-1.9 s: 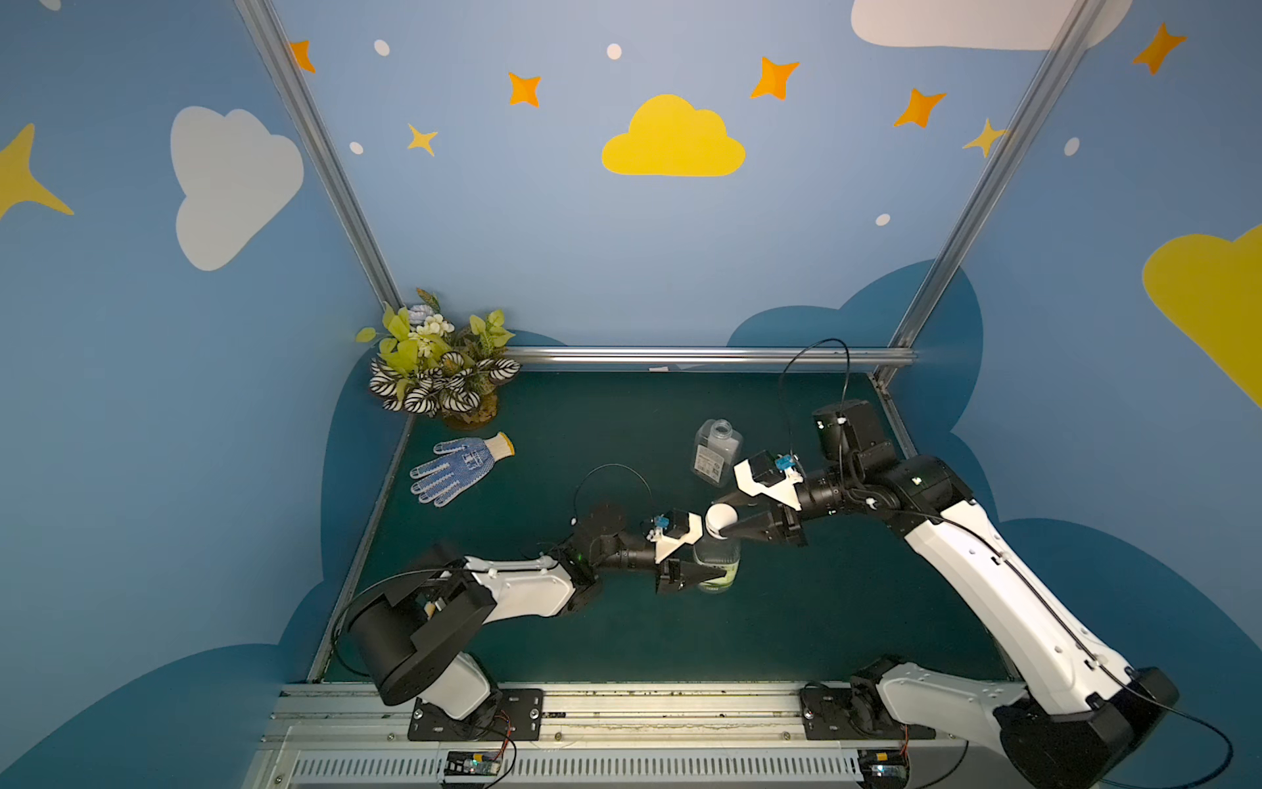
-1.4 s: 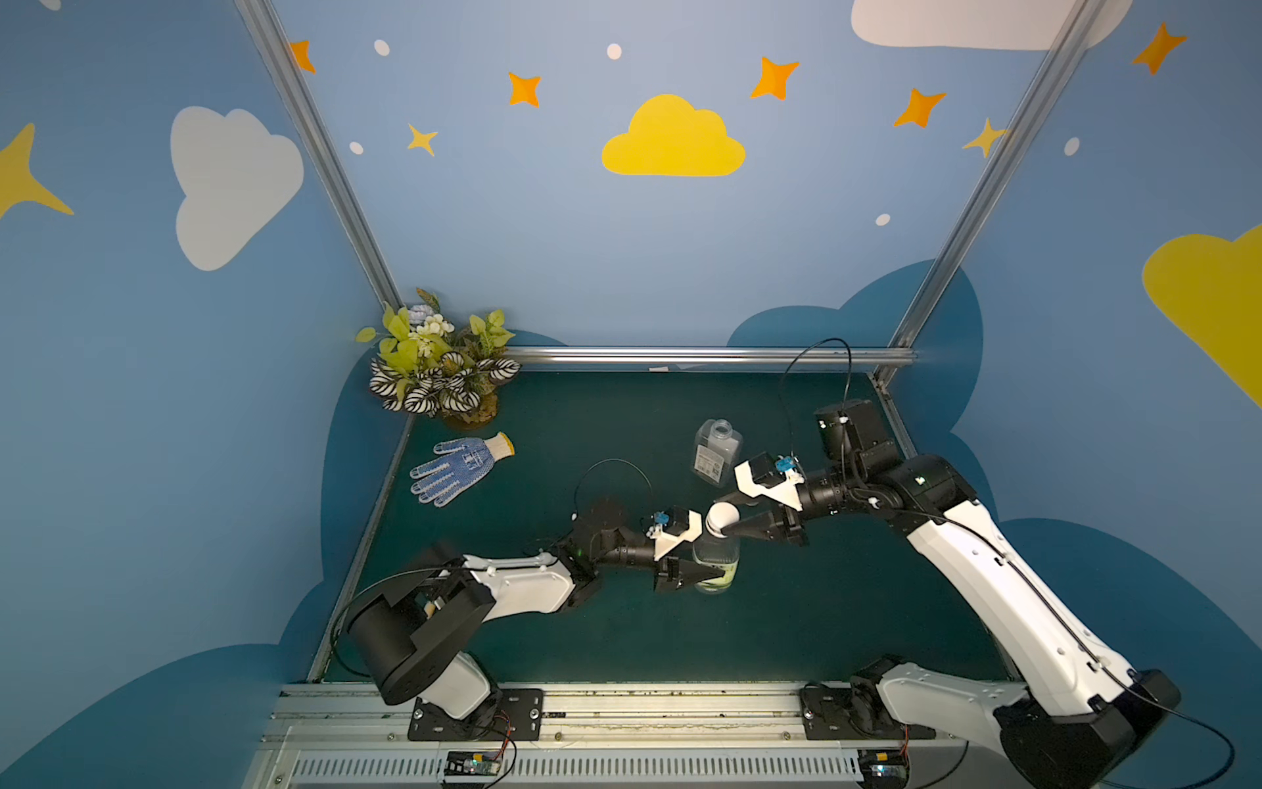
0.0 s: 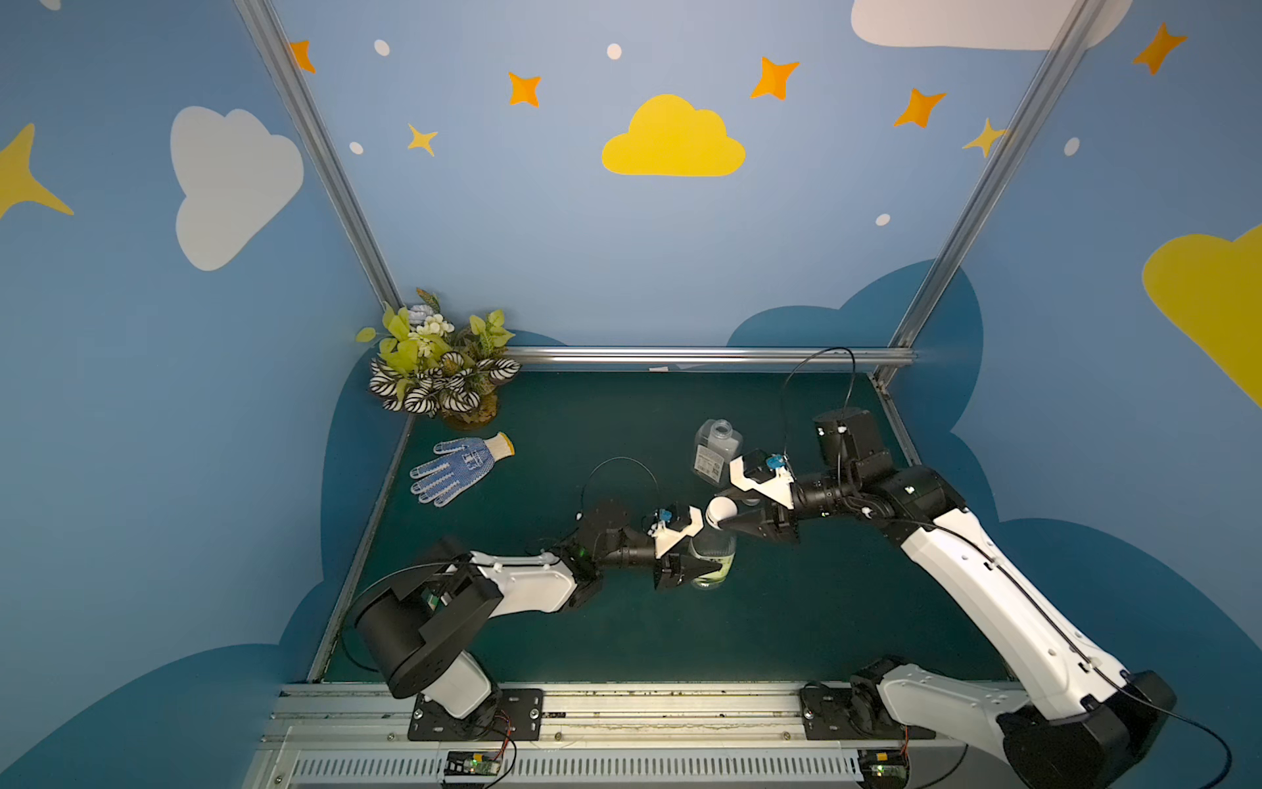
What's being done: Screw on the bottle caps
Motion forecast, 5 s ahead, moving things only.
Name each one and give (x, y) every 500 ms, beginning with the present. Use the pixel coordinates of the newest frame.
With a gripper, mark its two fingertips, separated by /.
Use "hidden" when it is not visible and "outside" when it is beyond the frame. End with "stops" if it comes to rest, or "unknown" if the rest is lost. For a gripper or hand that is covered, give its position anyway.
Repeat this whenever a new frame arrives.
right gripper: (718, 523)/(720, 497) (725, 525)/(725, 480) (725, 512)/(733, 460) (719, 502)/(731, 455) (724, 501)/(735, 452) (728, 499)/(739, 450) (722, 516)/(727, 471) (716, 527)/(718, 489) (715, 523)/(718, 491) (714, 519)/(718, 493) (711, 513)/(718, 487)

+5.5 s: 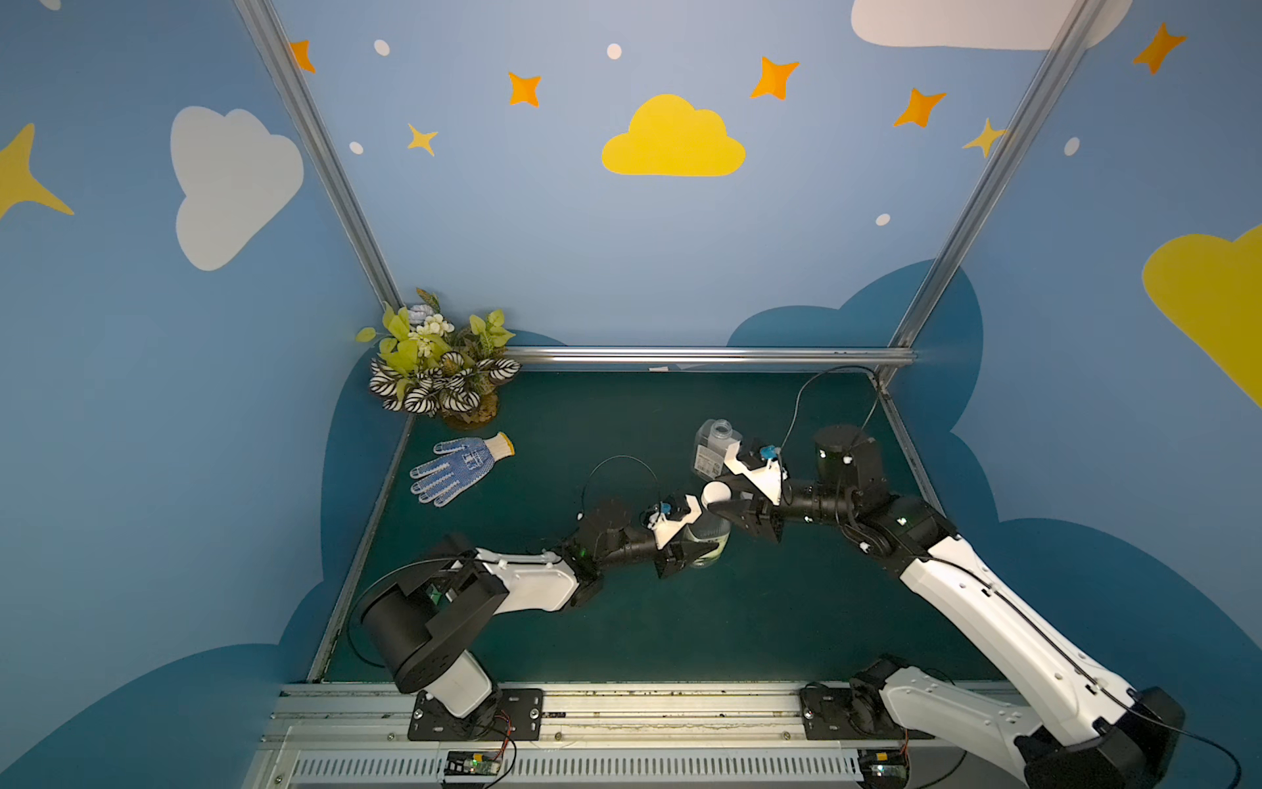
left gripper: (718, 544)/(710, 523) (718, 547)/(711, 525) (724, 564)/(718, 538) (724, 565)/(718, 540) (724, 561)/(718, 537) (726, 552)/(720, 529) (722, 543)/(712, 521) (717, 545)/(707, 522) (719, 563)/(713, 538) stops
right gripper: (708, 507)/(718, 481) (729, 516)/(741, 468) (724, 537)/(722, 483) (717, 531)/(716, 493) (714, 521)/(718, 495) (712, 513)/(720, 487) (708, 503)/(718, 479) (728, 496)/(745, 456) (731, 523)/(736, 467) (719, 528)/(719, 488) (714, 523)/(717, 498)

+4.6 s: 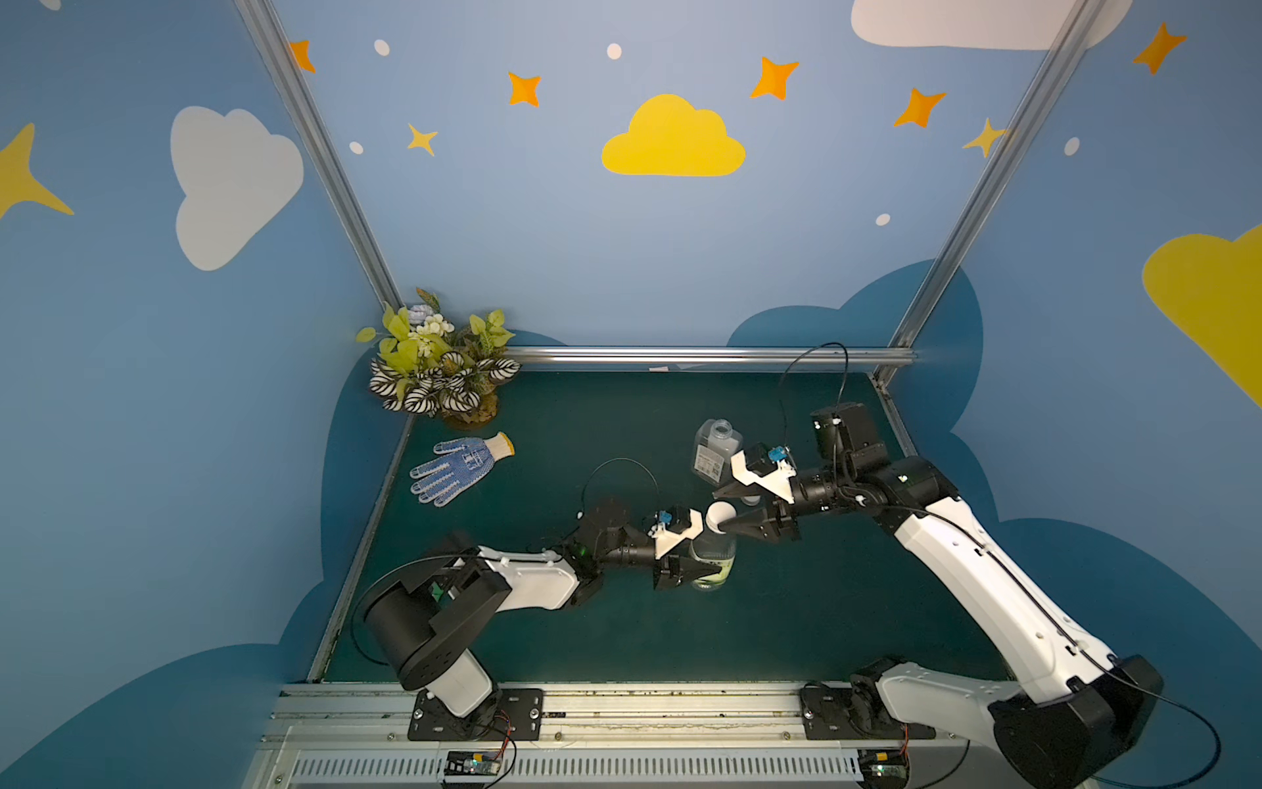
clear bottle with green label: (712, 554) (712, 551) (710, 543) (708, 535) stops
left gripper: (722, 570)/(718, 544) (721, 565)/(717, 539) (720, 556)/(714, 531) (718, 546)/(710, 523) (714, 540)/(702, 519) stops
right gripper: (716, 527)/(716, 493) (714, 522)/(718, 498) (716, 521)/(721, 488) (718, 519)/(724, 477) (735, 506)/(734, 473) (740, 501)/(728, 476) (729, 505)/(719, 485) (728, 505)/(718, 485) (729, 509)/(718, 489) (738, 513)/(727, 491) (740, 515)/(730, 492)

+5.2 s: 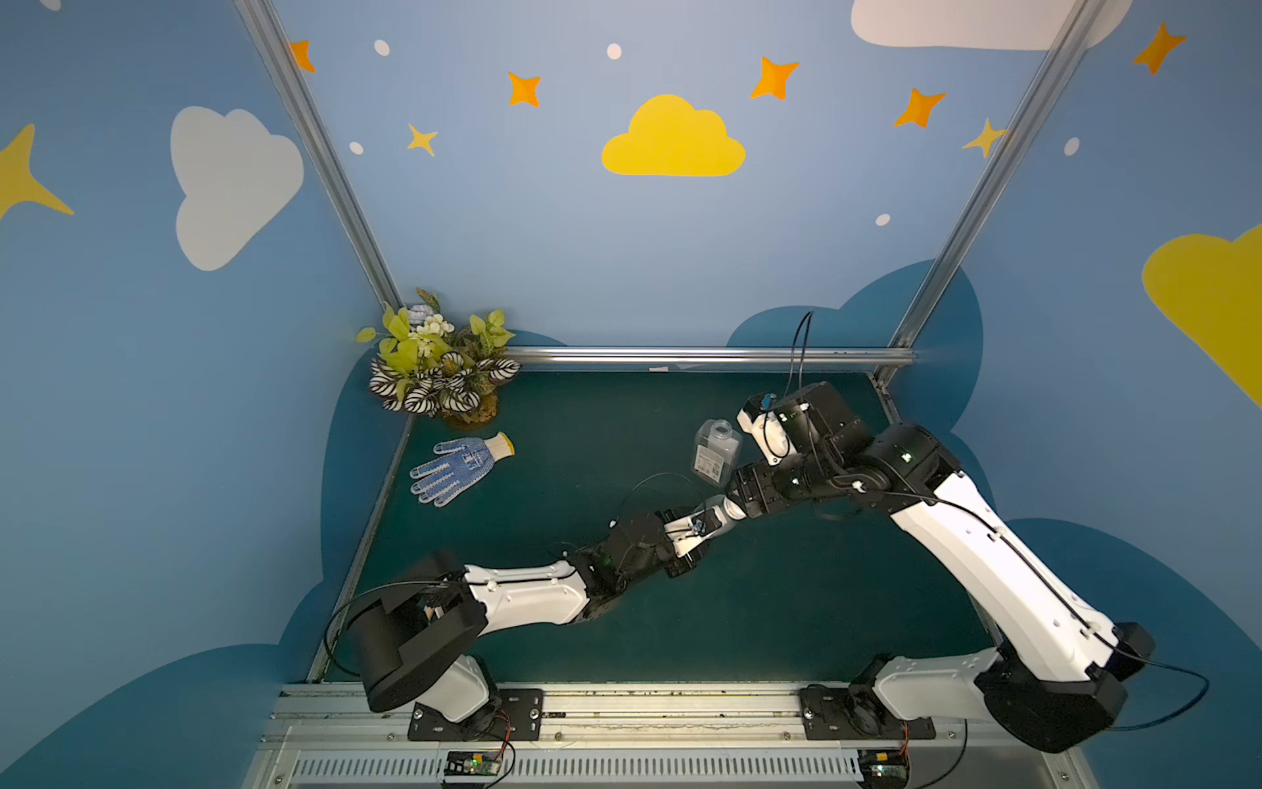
clear bottle with green label: (702, 525) (702, 523) (702, 523) (705, 529) (711, 538) stops
left gripper: (710, 538)/(696, 517) (710, 538)/(696, 517) (710, 538)/(696, 517) (711, 545)/(699, 523) (716, 553)/(707, 531) stops

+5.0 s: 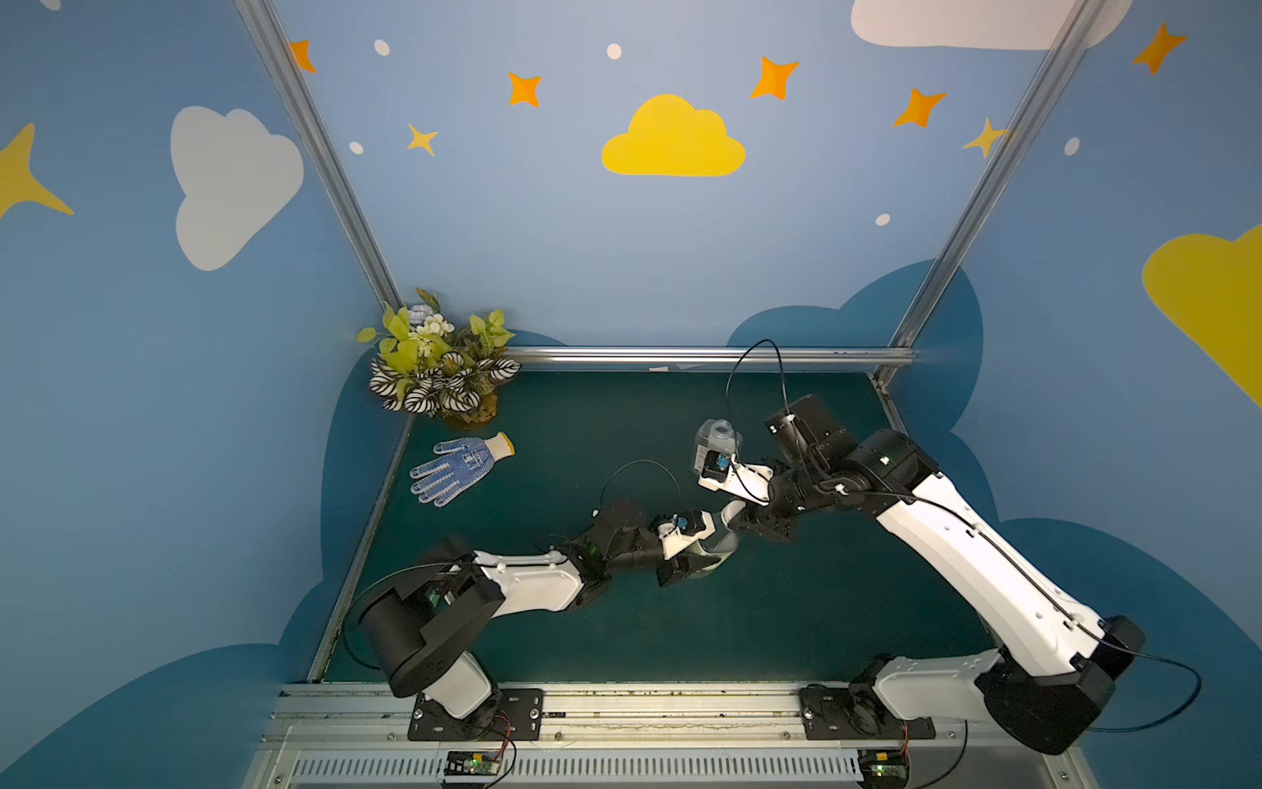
right gripper: (732, 525)/(734, 503) (738, 530)/(743, 500) (751, 511)/(759, 497) (761, 503)/(751, 486) (755, 503)/(743, 486) (752, 503)/(740, 487) (758, 503)/(746, 486) (762, 504)/(750, 487) (755, 529)/(755, 491) (741, 542)/(738, 491) (733, 531)/(735, 497)

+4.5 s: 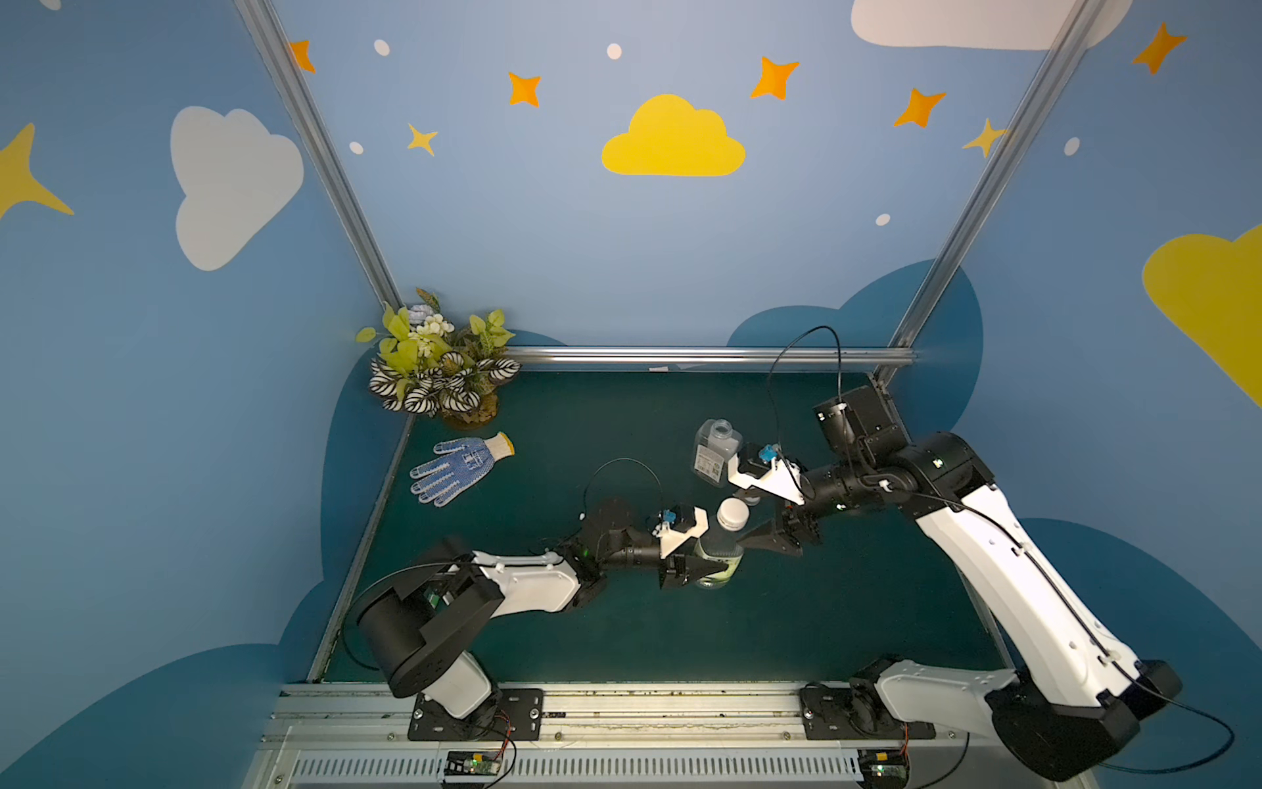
right gripper: (741, 542)/(738, 491) (733, 531)/(735, 497) (728, 525)/(734, 499) (725, 521)/(732, 496) (736, 528)/(745, 490) (737, 534)/(742, 487) (729, 528)/(734, 499) (726, 522)/(733, 499) (719, 510)/(729, 489) (719, 505)/(731, 483) (736, 504)/(751, 473)

